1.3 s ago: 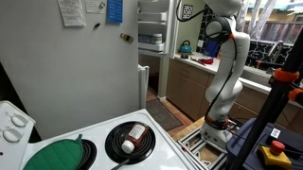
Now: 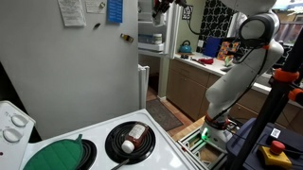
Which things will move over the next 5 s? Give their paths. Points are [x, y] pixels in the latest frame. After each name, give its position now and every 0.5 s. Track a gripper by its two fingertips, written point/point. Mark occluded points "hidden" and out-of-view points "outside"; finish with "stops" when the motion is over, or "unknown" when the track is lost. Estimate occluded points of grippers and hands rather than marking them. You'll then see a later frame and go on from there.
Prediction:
teal and clear plastic bag: [158, 13] [159, 18] [159, 18] [150, 26] [149, 31] [142, 43] [134, 56] [127, 68] [126, 73] [125, 92] [119, 106]
gripper: [157, 18]/[154, 17] [159, 24]/[156, 23] [159, 24]/[156, 24] [150, 32]/[149, 32] [150, 41]/[151, 41] [149, 41]/[150, 42] [134, 61]/[137, 61] [127, 77]/[134, 77] [126, 79]/[133, 80] [126, 100]/[134, 100] [118, 111]/[126, 113]

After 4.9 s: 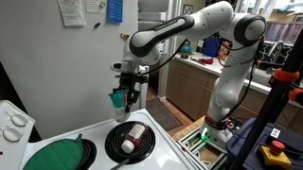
teal and clear plastic bag: [120, 105] [115, 110] [114, 112] [106, 117] [101, 121] [100, 123] [100, 124] stops
gripper: [120, 111]/[128, 112] [115, 113]/[122, 116] [114, 116]/[122, 119] [107, 121]/[115, 124] [99, 124]/[107, 128] [99, 127]/[107, 130] [94, 122]/[108, 128] [97, 121]/[111, 126] [104, 113]/[119, 116] [116, 103]/[129, 105] [123, 94]/[134, 98]

